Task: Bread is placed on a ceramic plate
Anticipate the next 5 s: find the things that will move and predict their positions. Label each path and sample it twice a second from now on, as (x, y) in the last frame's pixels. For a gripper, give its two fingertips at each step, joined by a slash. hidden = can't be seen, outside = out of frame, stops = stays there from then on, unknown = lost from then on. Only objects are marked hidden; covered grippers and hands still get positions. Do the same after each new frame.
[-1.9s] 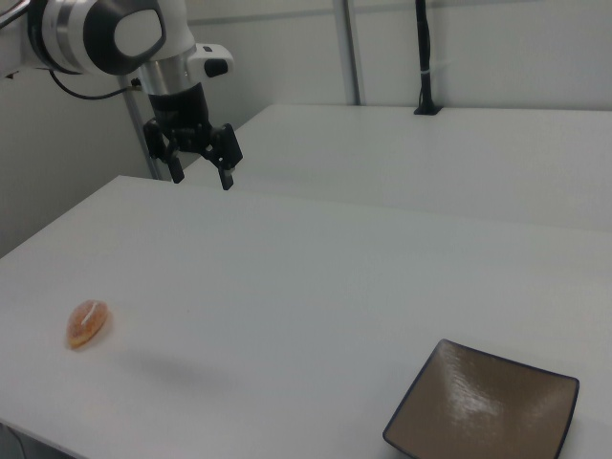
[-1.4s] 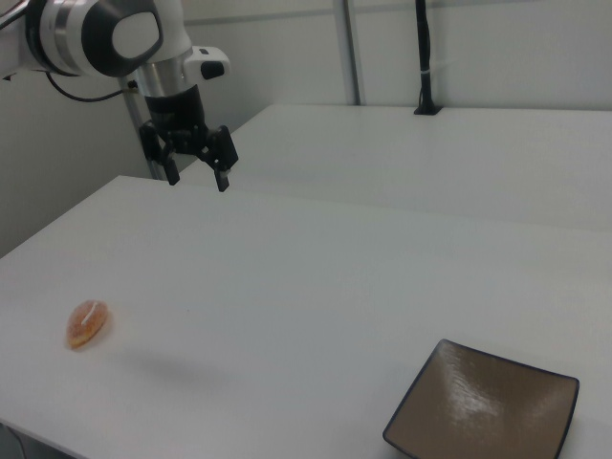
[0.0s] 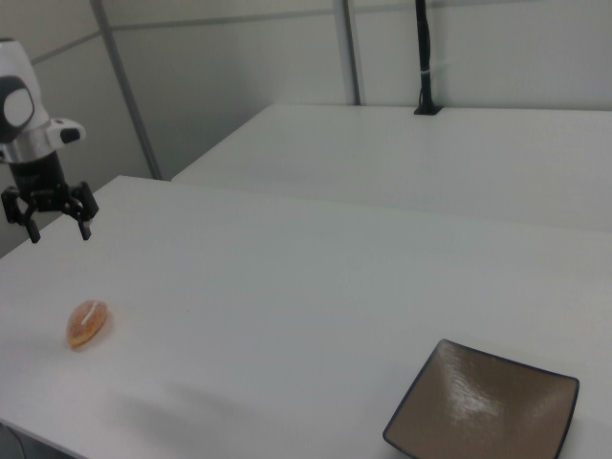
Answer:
oval bread roll: (87, 323) (87, 323) (87, 323) (87, 323) (87, 322) (85, 316) (84, 311) (90, 290) (106, 250) (124, 214) (202, 232)
black robot gripper: (36, 242)/(86, 239) (44, 271)/(91, 268) (51, 300)/(95, 297) (57, 319)/(99, 316) (62, 321)/(101, 319) (66, 314)/(96, 316) (70, 308)/(91, 313) (79, 285)/(96, 293) (94, 244)/(113, 253) (112, 206)/(132, 217) (190, 223)/(211, 235)

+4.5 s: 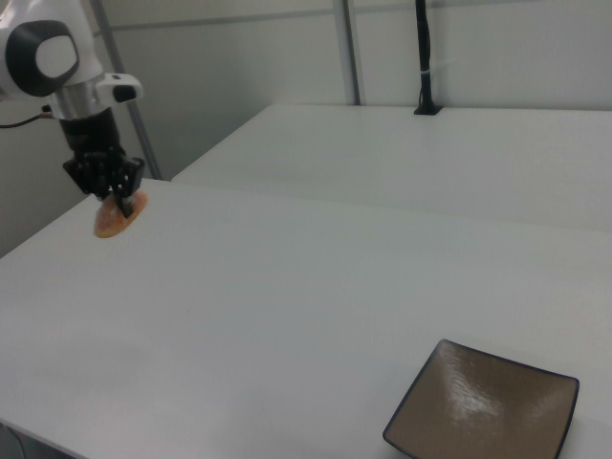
oval bread roll: (121, 213) (198, 231) (276, 248) (346, 281) (407, 333) (467, 384) (475, 395) (483, 407) (488, 413) stops
black robot gripper: (108, 206)/(128, 216) (186, 222)/(207, 234) (264, 239)/(286, 252) (334, 272)/(358, 285) (396, 325)/(420, 337) (455, 377)/(481, 387) (451, 386)/(494, 394) (448, 396)/(507, 401) (434, 374)/(503, 379) (367, 305)/(435, 312) (255, 224)/(315, 232)

